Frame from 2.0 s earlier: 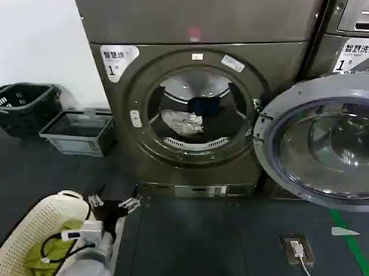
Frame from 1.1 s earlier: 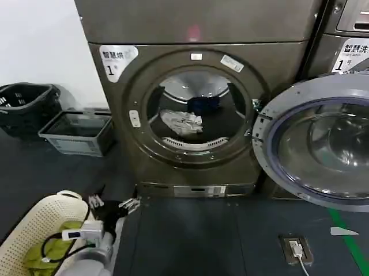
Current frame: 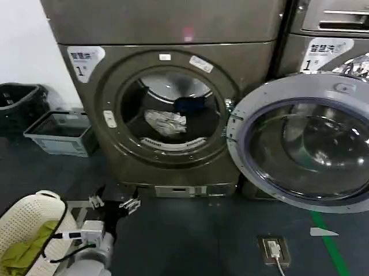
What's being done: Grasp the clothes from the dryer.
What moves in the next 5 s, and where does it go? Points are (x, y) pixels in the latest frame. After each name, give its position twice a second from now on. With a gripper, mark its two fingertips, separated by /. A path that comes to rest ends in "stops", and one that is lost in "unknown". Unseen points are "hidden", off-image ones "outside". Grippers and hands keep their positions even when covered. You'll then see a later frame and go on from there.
light gray garment: (165, 122) (161, 122) (154, 123) (152, 125) (152, 127) (151, 130) (149, 134) (148, 139) (145, 145) (144, 152) (142, 158)

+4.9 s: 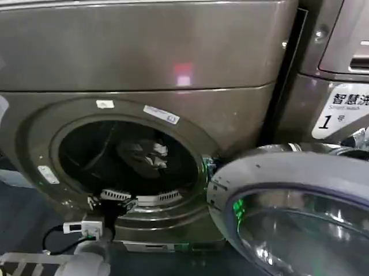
light gray garment: (142, 157) (141, 164) (138, 174) (138, 176) stops
black two-finger gripper: (103, 185)/(135, 187) (103, 185)/(135, 187) (102, 185)/(134, 187) (103, 171)/(133, 176) (114, 153)/(140, 162) (117, 152)/(142, 160) (118, 155)/(142, 162) (120, 158)/(142, 165) (122, 162)/(142, 168) (124, 166)/(142, 171) (128, 166)/(139, 170)

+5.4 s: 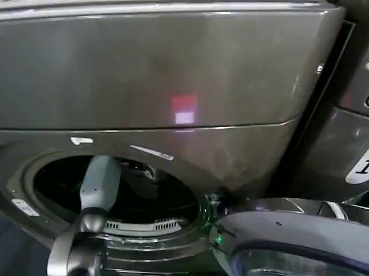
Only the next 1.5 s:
light gray garment: (138, 177) (144, 175) (149, 167) (151, 167)
black two-finger gripper: (132, 166)/(136, 167) (135, 154)/(139, 156) (138, 146)/(142, 148) (139, 145)/(143, 147)

